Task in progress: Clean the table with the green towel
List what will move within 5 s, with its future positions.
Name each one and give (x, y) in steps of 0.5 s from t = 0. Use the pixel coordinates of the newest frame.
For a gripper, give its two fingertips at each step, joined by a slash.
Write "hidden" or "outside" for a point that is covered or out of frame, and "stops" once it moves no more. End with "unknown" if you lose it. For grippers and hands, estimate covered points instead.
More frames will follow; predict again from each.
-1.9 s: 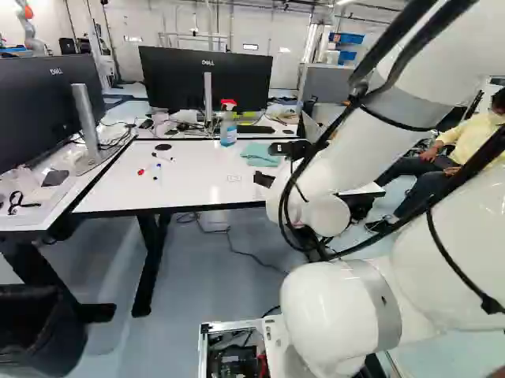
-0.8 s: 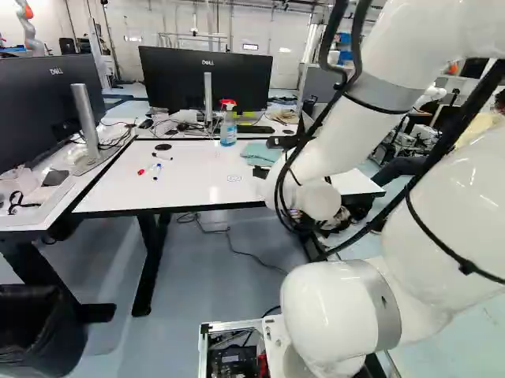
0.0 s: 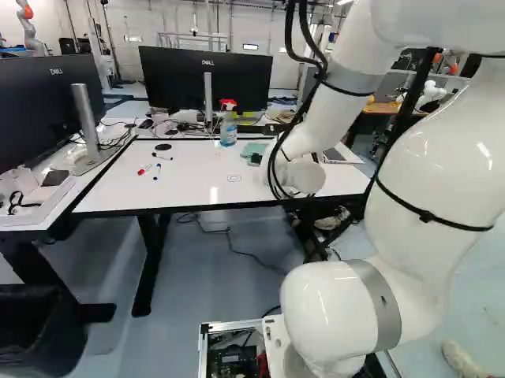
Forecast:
robot's right gripper: (257, 156)/(287, 156) (257, 144)/(286, 144) (256, 142)/(285, 142) (256, 142)/(283, 143) (256, 145)/(282, 146) (256, 148)/(280, 149) (255, 148)/(280, 149) (255, 148)/(280, 149) (255, 151)/(280, 152) (258, 151)/(275, 152) (266, 152)/(268, 152)

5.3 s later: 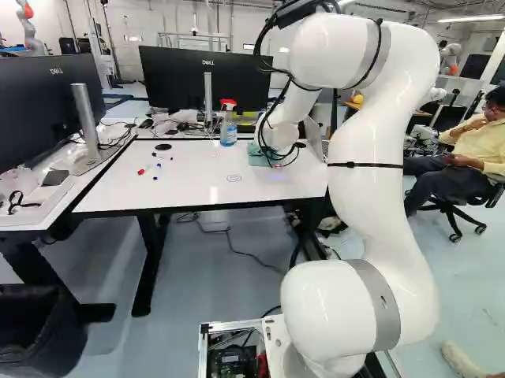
green towel: (264, 154) (263, 153) (261, 153) (258, 153) (251, 152) (243, 152) (234, 153) (224, 154) (215, 154) stops
robot's right gripper: (266, 151)/(268, 151) (267, 146)/(268, 147) (266, 145)/(268, 145) (261, 142)/(263, 142) (251, 142)/(253, 142) (241, 142)/(243, 142) (231, 143)/(233, 143) (220, 143)/(222, 143) (209, 143)/(211, 143) stops

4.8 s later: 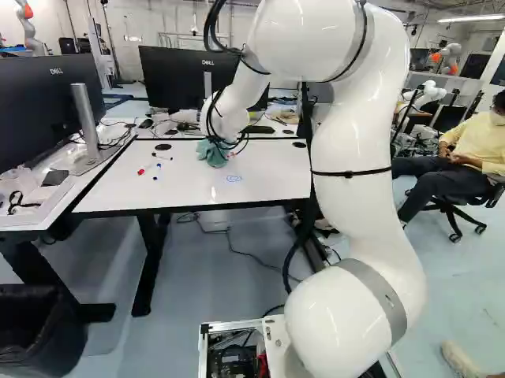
robot's right gripper: (211, 141)/(213, 141) (211, 146)/(213, 146) (211, 150)/(213, 149) (212, 153)/(214, 152) (212, 155)/(214, 155) (212, 155)/(214, 155) (210, 154)/(212, 154) (213, 151)/(214, 151) (220, 153)/(222, 153) (215, 157)/(217, 156) (206, 156)/(208, 156)

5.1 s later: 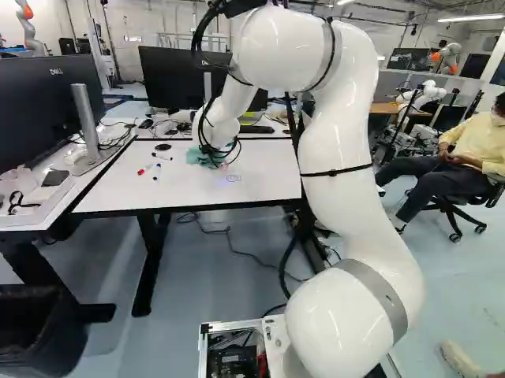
robot's right gripper: (205, 155)/(207, 155) (210, 152)/(212, 151) (219, 152)/(221, 152) (216, 156)/(218, 156) (206, 156)/(208, 156) (206, 154)/(208, 153) (206, 151)/(208, 150) (207, 149)/(209, 149) (208, 149)/(210, 149) (210, 149)/(212, 149) (215, 142)/(217, 142)

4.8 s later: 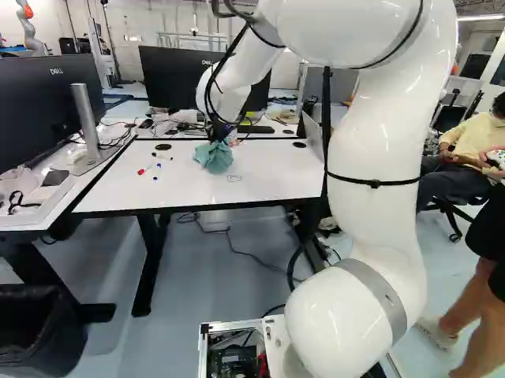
green towel: (213, 157) (218, 158) (221, 163) (225, 163) (230, 164) (236, 163) (247, 161) (251, 162) (245, 161) (242, 167) (242, 174)
robot's right gripper: (212, 145)/(214, 145) (217, 144)/(219, 144) (220, 149)/(222, 149) (221, 150)/(223, 149) (224, 149)/(227, 149) (236, 148)/(238, 148) (248, 145)/(250, 145) (252, 146)/(254, 146) (246, 145)/(248, 145) (243, 152)/(245, 152) (243, 162)/(245, 162)

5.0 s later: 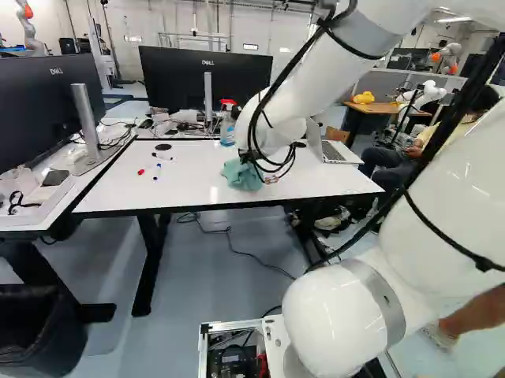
green towel: (242, 174) (241, 176) (241, 178) (241, 178) (241, 179) (241, 179) (241, 178) (235, 174) (231, 177) (234, 180) (238, 183)
robot's right gripper: (243, 162)/(245, 162) (242, 170)/(245, 170) (242, 172)/(245, 171) (242, 173)/(245, 173) (243, 178)/(246, 178) (243, 178)/(246, 178) (242, 177)/(245, 177) (235, 172)/(237, 172) (226, 175)/(229, 174) (230, 181)/(233, 181) (242, 183)/(245, 183)

